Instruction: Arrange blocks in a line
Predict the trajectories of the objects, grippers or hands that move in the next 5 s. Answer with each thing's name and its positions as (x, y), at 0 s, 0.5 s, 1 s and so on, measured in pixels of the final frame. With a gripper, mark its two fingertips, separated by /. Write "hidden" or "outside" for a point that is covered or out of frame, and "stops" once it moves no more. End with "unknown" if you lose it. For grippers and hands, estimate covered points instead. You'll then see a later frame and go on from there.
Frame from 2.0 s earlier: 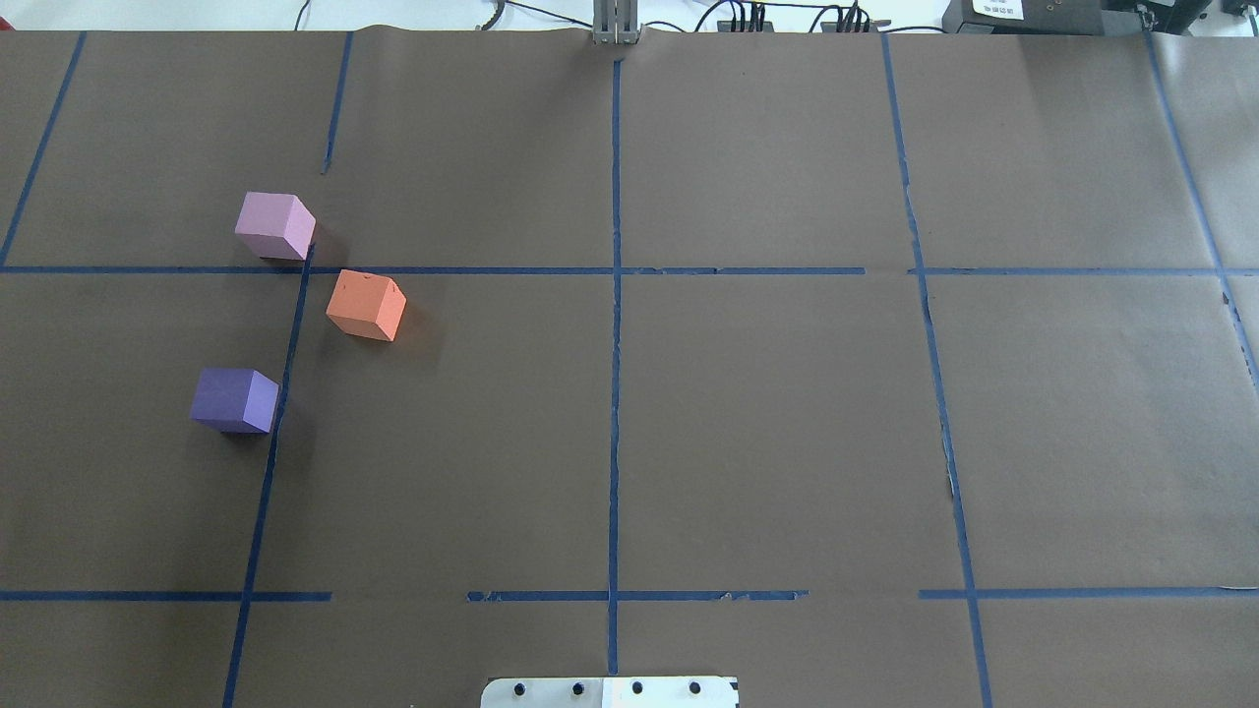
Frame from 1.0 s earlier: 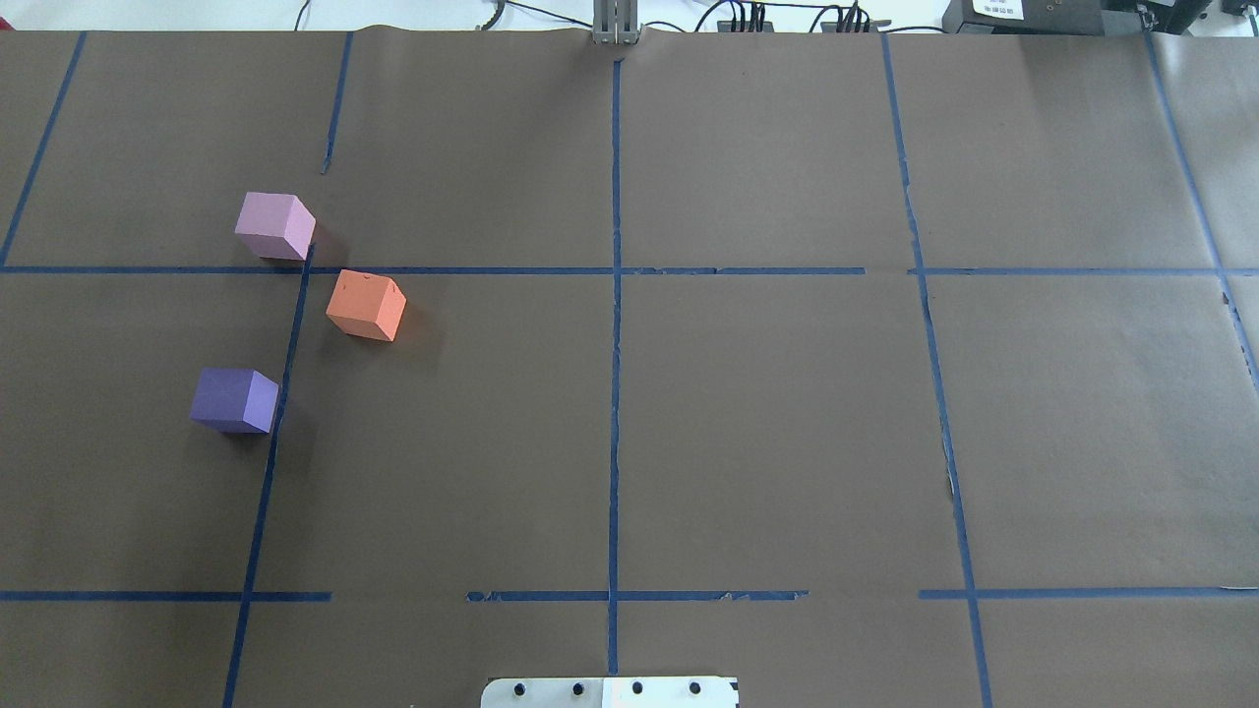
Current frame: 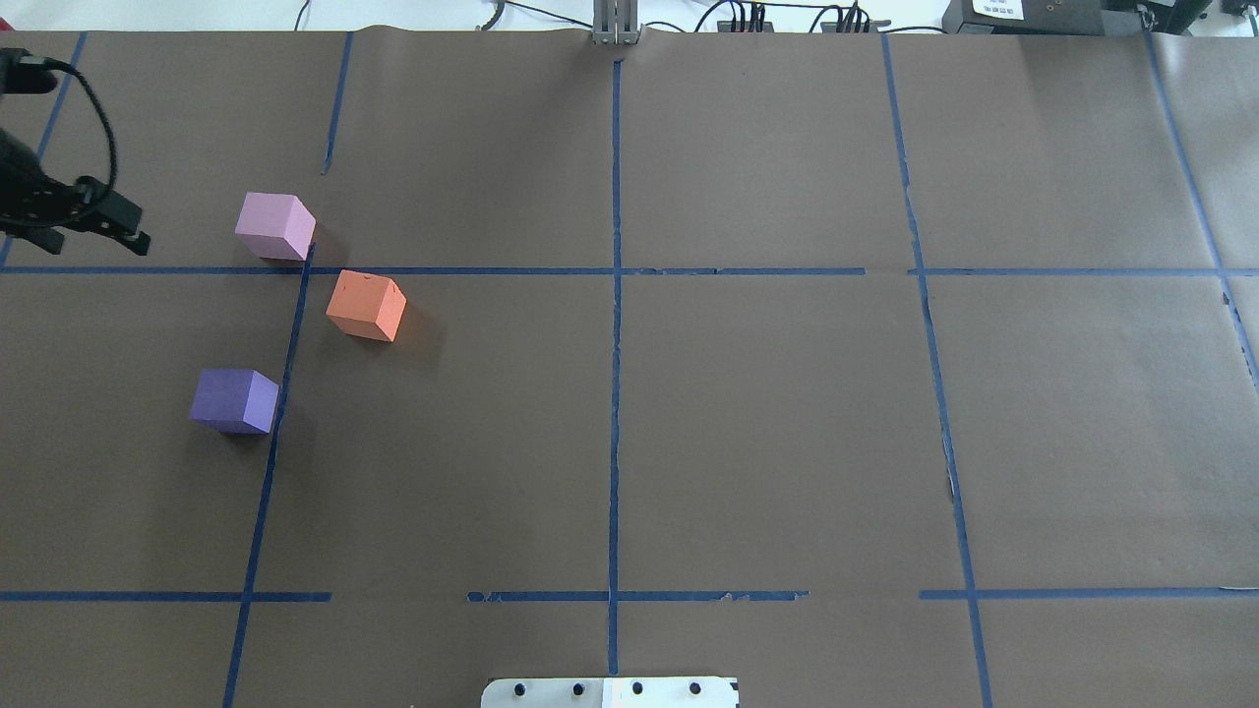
orange block: (366, 305) (366, 305) (366, 305) (366, 305) (366, 305) (366, 305) (366, 305) (367, 300) (370, 291) (335, 262) (258, 262)
robot's left gripper: (56, 244)/(136, 248) (212, 262)/(288, 269) (296, 283)/(365, 293) (309, 291)/(375, 301) (319, 302)/(384, 313) (328, 306)/(393, 315) (332, 309)/(396, 317) (337, 313)/(398, 320) (350, 313)/(394, 319) (312, 249)/(354, 253) (226, 259)/(270, 263)

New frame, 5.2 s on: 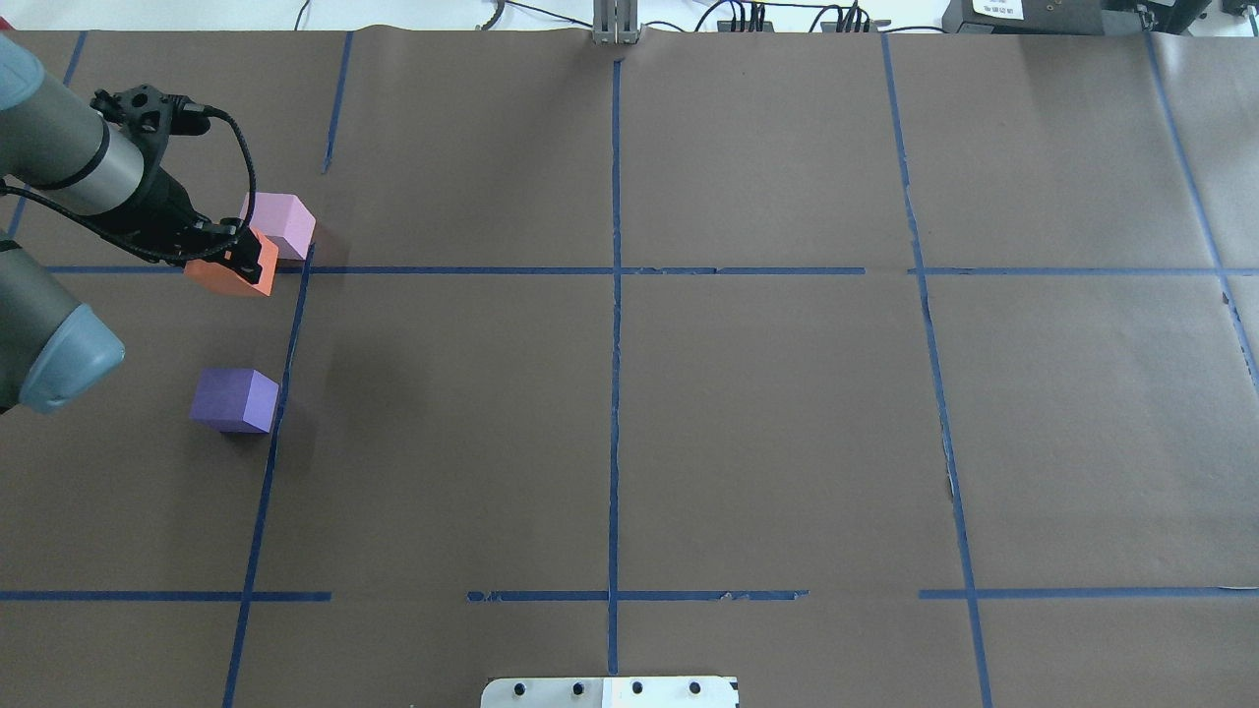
orange block: (232, 262) (219, 285) (219, 292) (232, 294) (245, 299) (252, 304) stops
robot's left gripper: (209, 271)/(254, 275) (194, 295)/(238, 300) (195, 303)/(238, 308) (209, 303)/(250, 307) (224, 308)/(264, 311) (229, 315)/(270, 318) (217, 313)/(277, 318) (214, 306)/(281, 312) (200, 295)/(270, 300) (139, 250)/(215, 256) outside/(13, 228)

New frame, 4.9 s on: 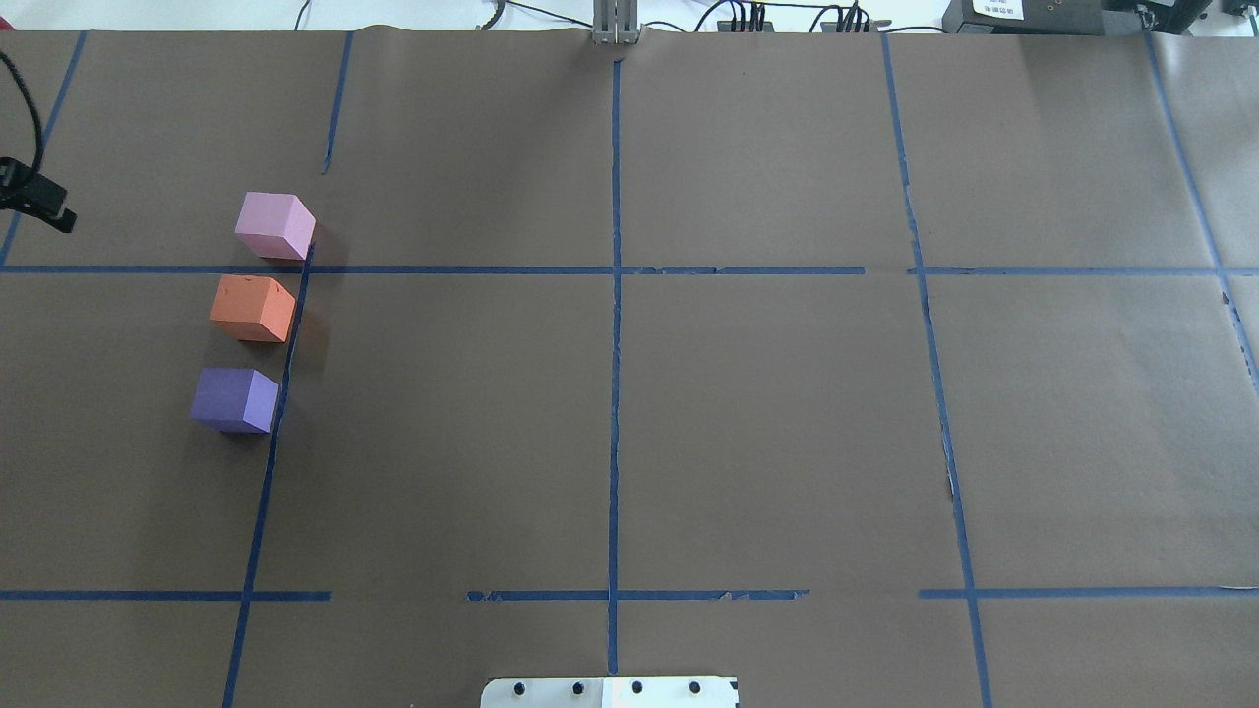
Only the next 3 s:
robot's left gripper: outside/(64, 225) outside outside outside outside outside outside

